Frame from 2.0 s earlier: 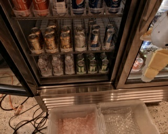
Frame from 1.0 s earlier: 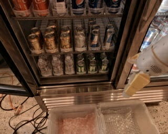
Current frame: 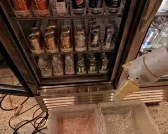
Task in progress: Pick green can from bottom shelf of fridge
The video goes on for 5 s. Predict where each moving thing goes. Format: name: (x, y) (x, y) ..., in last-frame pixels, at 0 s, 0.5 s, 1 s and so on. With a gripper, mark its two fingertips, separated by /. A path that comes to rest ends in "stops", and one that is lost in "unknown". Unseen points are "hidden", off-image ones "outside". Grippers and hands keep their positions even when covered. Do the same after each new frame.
robot gripper: (115, 100)/(123, 66) (101, 109)/(112, 80) (92, 114)/(105, 91) (87, 117)/(101, 97) (87, 117)/(101, 98) (83, 113)/(99, 98) (79, 108)/(95, 95) (74, 105)/(92, 91) (72, 102)/(92, 88) (71, 99)/(91, 86) (69, 93)/(90, 82)

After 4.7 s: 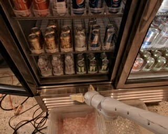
robot gripper: (70, 97)/(91, 85) (68, 92)/(90, 80) (67, 89)/(89, 78) (67, 88)/(89, 77) (66, 87)/(88, 77) (65, 83)/(88, 75) (66, 81)/(88, 74) (67, 78)/(88, 72) (70, 76)/(87, 71) (71, 74)/(88, 70) (73, 73)/(88, 69)

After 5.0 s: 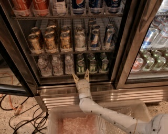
green can: (81, 67) (81, 67) (81, 67) (81, 67) (81, 67) (82, 67) (82, 67) (81, 66) (81, 66) (82, 67) (83, 72)
robot gripper: (73, 73)/(88, 69) (73, 71)/(87, 68) (74, 69)/(87, 66) (74, 67)/(87, 65) (75, 66)/(87, 64) (76, 65)/(87, 63) (76, 65)/(86, 63) (75, 65)/(86, 63) (75, 64)/(86, 62) (76, 66)/(87, 64) (77, 70)/(89, 68)

